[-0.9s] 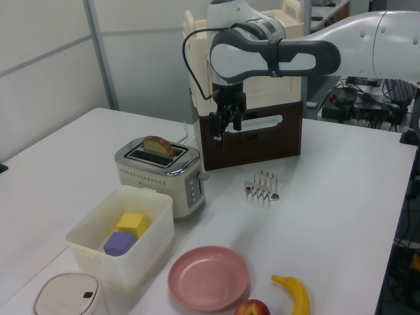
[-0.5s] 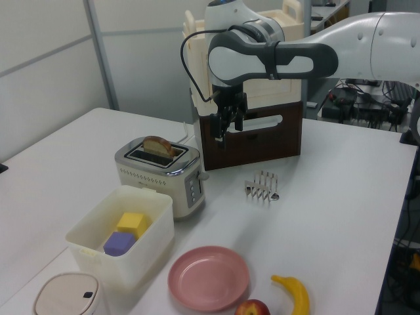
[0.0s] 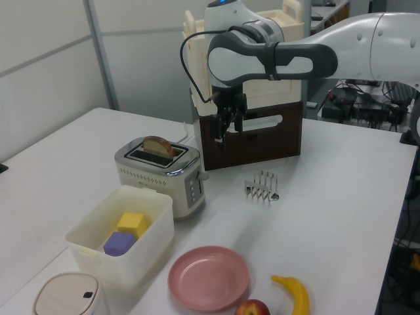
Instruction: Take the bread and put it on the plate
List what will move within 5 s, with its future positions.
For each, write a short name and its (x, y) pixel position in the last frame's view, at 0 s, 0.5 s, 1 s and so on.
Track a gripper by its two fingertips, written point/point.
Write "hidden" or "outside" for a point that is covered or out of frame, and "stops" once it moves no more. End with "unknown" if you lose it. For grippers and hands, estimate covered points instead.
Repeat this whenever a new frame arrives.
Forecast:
slice of bread: (159, 159) (159, 159) (159, 159) (159, 159) (159, 159) (159, 159) (159, 157) (157, 143) (153, 105) (177, 99) (203, 124)
gripper: (238, 132)/(222, 148) (227, 131)/(210, 147) (204, 127)/(182, 139) (191, 129)/(167, 137) (177, 136)/(153, 144) (172, 144)/(154, 150) (165, 145)/(162, 146) (158, 130)/(156, 131) (159, 93)/(156, 93) (181, 82)/(179, 83) (204, 105)/(202, 106)

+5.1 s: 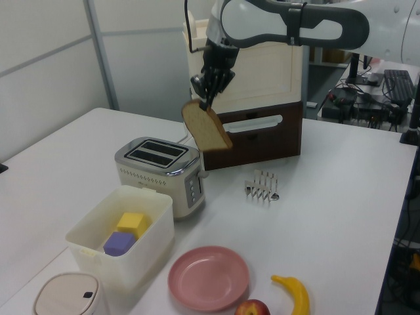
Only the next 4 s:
slice of bread: (206, 127) (207, 164) (208, 204) (210, 236) (207, 257) (194, 278) stops
gripper: (206, 109)/(204, 110) (204, 142)/(202, 143) (201, 184)/(199, 186) (198, 218)/(197, 220) (195, 239)/(194, 241) (197, 235)/(184, 257) (195, 196)/(178, 219) (221, 149)/(203, 168) (240, 136)/(222, 152)

